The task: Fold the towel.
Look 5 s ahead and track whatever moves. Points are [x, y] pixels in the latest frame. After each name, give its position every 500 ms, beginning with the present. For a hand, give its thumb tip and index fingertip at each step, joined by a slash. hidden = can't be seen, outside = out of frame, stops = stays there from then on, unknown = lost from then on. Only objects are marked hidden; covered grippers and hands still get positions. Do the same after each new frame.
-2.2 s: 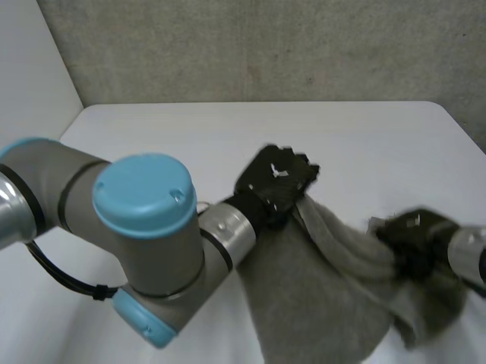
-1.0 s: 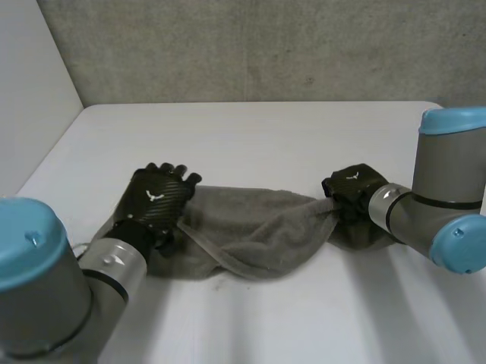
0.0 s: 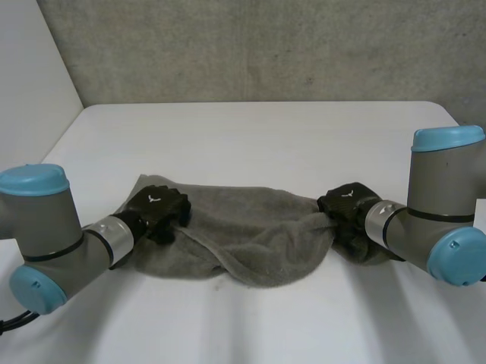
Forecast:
grey towel: [246, 231] [254, 220] [260, 207] [250, 206] [253, 153] [261, 86] [271, 120] [275, 196] [273, 197] [271, 194] [266, 189]
left robot hand: [172, 237]/[185, 223] [169, 215]/[181, 201] [180, 178]/[192, 166] [192, 167]/[205, 157] outside outside outside [164, 225]/[175, 206] [161, 217]/[172, 196] [159, 210]/[170, 190] [157, 207]/[168, 187]
right robot hand: [336, 227]/[323, 212] [349, 193]/[333, 162] [321, 255]/[298, 196] [288, 238]/[281, 208] outside outside outside [331, 234]/[312, 197] [359, 260]/[343, 221] [361, 251]/[350, 223] [345, 220]/[336, 198]

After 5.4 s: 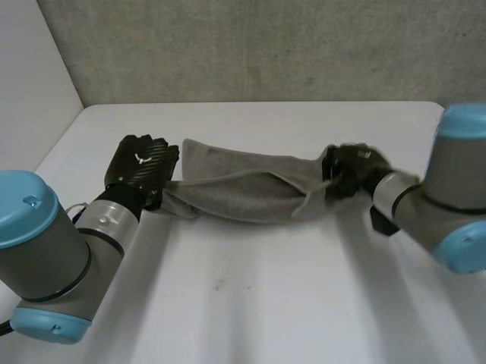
grey towel: [262, 184] [281, 208] [285, 213] [285, 213] [284, 211] [281, 212] [281, 219] [281, 225] [276, 165] [265, 68] [265, 197]
left robot hand: [156, 205]/[167, 184] [170, 231]/[182, 210] [178, 240]/[193, 214] [188, 257]/[217, 191] [200, 274]/[227, 207] [206, 286]/[231, 231] [183, 265]/[204, 226] [160, 245]/[177, 220] [141, 176]/[155, 157] [136, 96]/[151, 71] [153, 221]/[169, 202]
right robot hand: [332, 196]/[326, 177] [391, 236]/[353, 205] [382, 270]/[355, 219] [395, 275]/[377, 232] [402, 222]/[394, 200] [399, 216]/[388, 191] [386, 232]/[374, 210] [374, 248]/[359, 230] [363, 200]/[347, 184] [356, 116]/[339, 99] [356, 245]/[337, 220]

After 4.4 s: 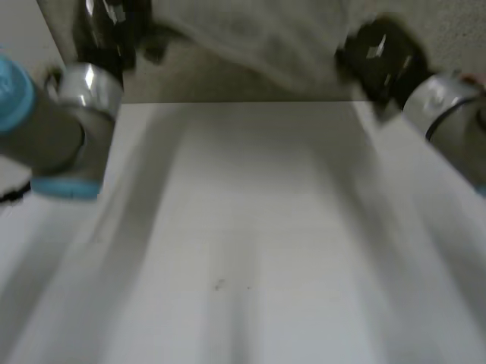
grey towel: [266, 36] [264, 196] [266, 201] [264, 200] [263, 200] [262, 202] [268, 220] [278, 242] [280, 225] [281, 221] [277, 223]
left robot hand: [131, 64]/[146, 38] [156, 221]/[171, 203] [144, 217]/[160, 197] [143, 219]/[159, 200] [143, 227]/[158, 208] [137, 248]/[151, 230] [119, 261]/[134, 243] [128, 250]/[144, 234] [161, 197]/[174, 182] [164, 187]/[177, 171] [158, 167]/[177, 145]
right robot hand: [357, 85]/[340, 68] [351, 238]/[332, 220] [378, 271]/[357, 222] [378, 251]/[364, 217] [382, 233]/[373, 211] [403, 229]/[391, 208] [431, 251]/[415, 231] [443, 261]/[424, 241] [416, 208]/[402, 189] [415, 203]/[401, 185] [425, 187]/[404, 137]

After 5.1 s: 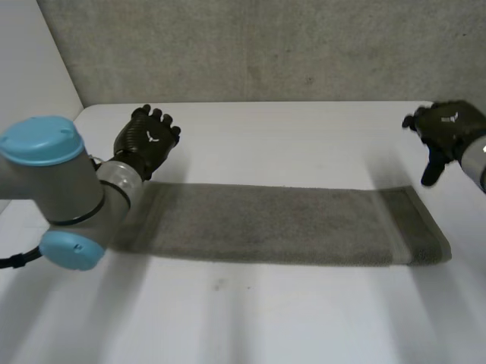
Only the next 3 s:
grey towel: [276, 224] [276, 224] [325, 231] [308, 233] [283, 237] [289, 243] [273, 238]
left robot hand: [157, 162]/[177, 138] [149, 216]/[167, 144] [146, 217]/[165, 144] [142, 214]/[162, 138] [171, 215]/[196, 139] [221, 265]/[244, 202] [160, 243]/[180, 171]
right robot hand: [427, 182]/[405, 125] [424, 265]/[406, 223] [484, 239]/[481, 216] [323, 190]/[297, 158] [262, 248]/[227, 203] [364, 268]/[350, 242] [270, 245]/[259, 221]

